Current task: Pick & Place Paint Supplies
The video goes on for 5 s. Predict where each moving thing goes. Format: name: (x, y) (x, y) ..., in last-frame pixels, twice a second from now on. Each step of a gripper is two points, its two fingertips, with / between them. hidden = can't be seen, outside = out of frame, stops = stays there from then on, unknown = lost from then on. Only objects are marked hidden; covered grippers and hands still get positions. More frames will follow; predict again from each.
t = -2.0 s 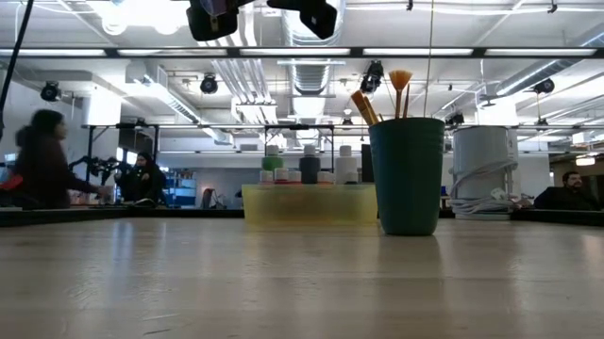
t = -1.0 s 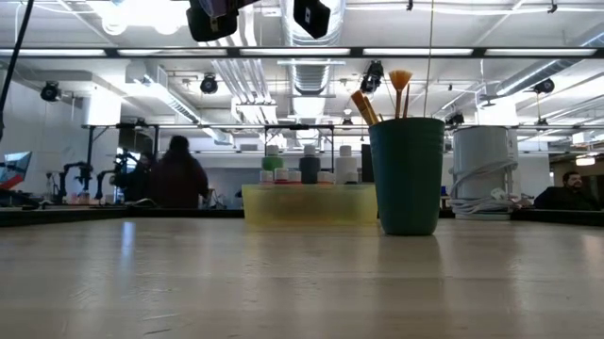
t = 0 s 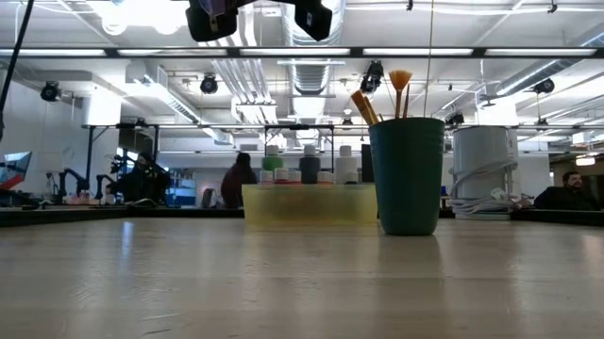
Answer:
purple paint bottle: (218, 3) (218, 3) (218, 3) (264, 8) (319, 73) (336, 110) (329, 129) (327, 144) (333, 153) (331, 166) (331, 179)
robot's left gripper: (232, 8)/outside (232, 7)/outside (232, 7)/outside (226, 24)/outside (213, 24)/(225, 9) (160, 27)/(180, 24) (148, 44)/(168, 42) (137, 65)/(158, 66) (138, 93)/(157, 97) (132, 116)/(149, 125) (125, 135)/(140, 148)
robot's right gripper: outside outside outside outside (344, 64)/(348, 73) (342, 91)/(351, 98) (331, 111)/(340, 114) (323, 127)/(333, 129) (329, 136)/(340, 138) (328, 149)/(339, 150) (326, 162)/(336, 164)

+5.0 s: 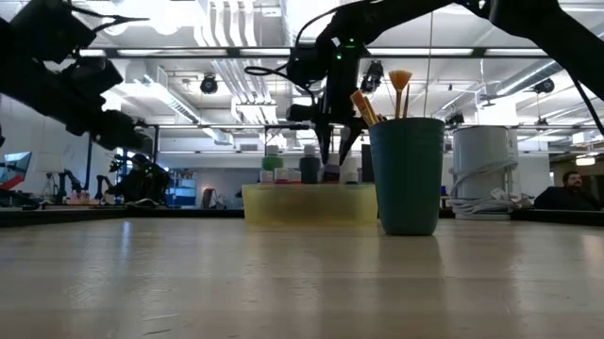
purple paint bottle: (331, 179) (332, 180) (333, 181) (334, 185) (335, 194) (333, 195) stops
robot's right gripper: (326, 162)/(336, 164) (326, 166)/(337, 167) (327, 160)/(337, 162) (326, 164)/(336, 166) (332, 178)/(342, 179) (329, 178)/(339, 179) (328, 178)/(340, 180) (326, 177)/(339, 180) (324, 177)/(341, 180) (329, 153)/(343, 157) (347, 58)/(353, 61)

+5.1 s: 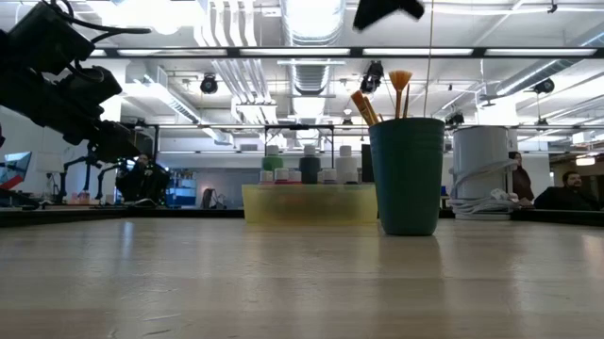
robot's left gripper: (122, 143)/(136, 157) (122, 143)/(136, 157) (122, 143)/(136, 157) (122, 143)/(136, 157) (122, 143)/(136, 157) (122, 143)/(136, 157) (121, 138)/(135, 153) (112, 125)/(132, 131) (139, 126)/(152, 115) (158, 109)/(153, 93) (158, 100)/(145, 85)
robot's right gripper: (354, 36)/(357, 38) outside outside (468, 25)/(468, 25) (470, 60)/(470, 60) (464, 101)/(464, 101) stops

